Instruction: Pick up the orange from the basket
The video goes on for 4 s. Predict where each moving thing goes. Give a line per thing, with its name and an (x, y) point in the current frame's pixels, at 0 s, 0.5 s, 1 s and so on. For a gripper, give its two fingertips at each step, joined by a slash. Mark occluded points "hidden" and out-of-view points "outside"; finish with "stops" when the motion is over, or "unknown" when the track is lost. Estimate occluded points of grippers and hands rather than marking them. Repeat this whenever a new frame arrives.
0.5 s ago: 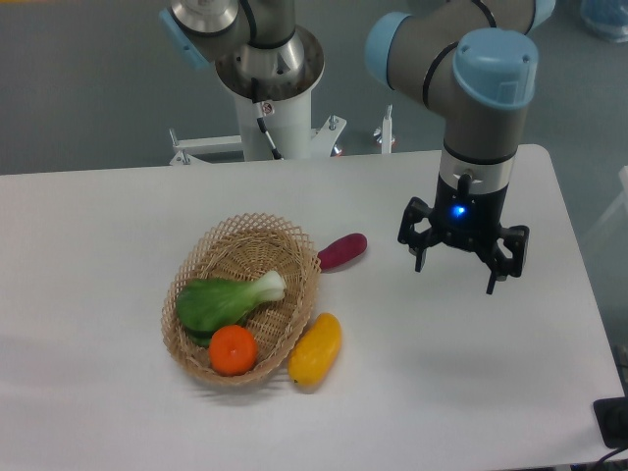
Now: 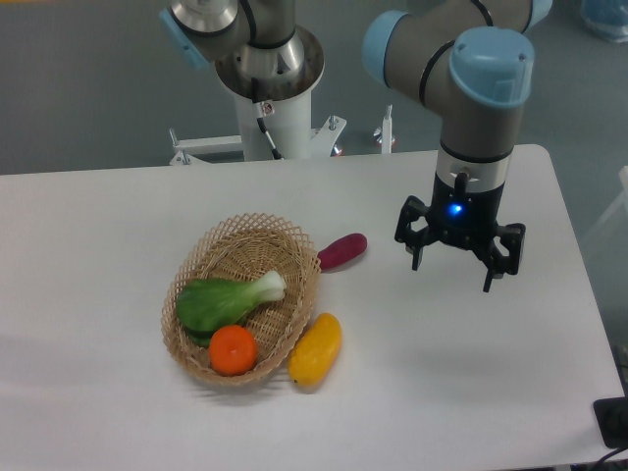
orange: (233, 350) (233, 350) (233, 350) (233, 350) (233, 350) (233, 350) (240, 351) (253, 351) (266, 351)
gripper: (485, 286)/(419, 266) (449, 299)/(382, 286) (314, 315)/(252, 312) (256, 330)/(200, 324) (255, 342)/(199, 337) (257, 350)/(202, 344) (262, 347)/(208, 342) (254, 348)/(217, 345) (258, 352)/(219, 348)

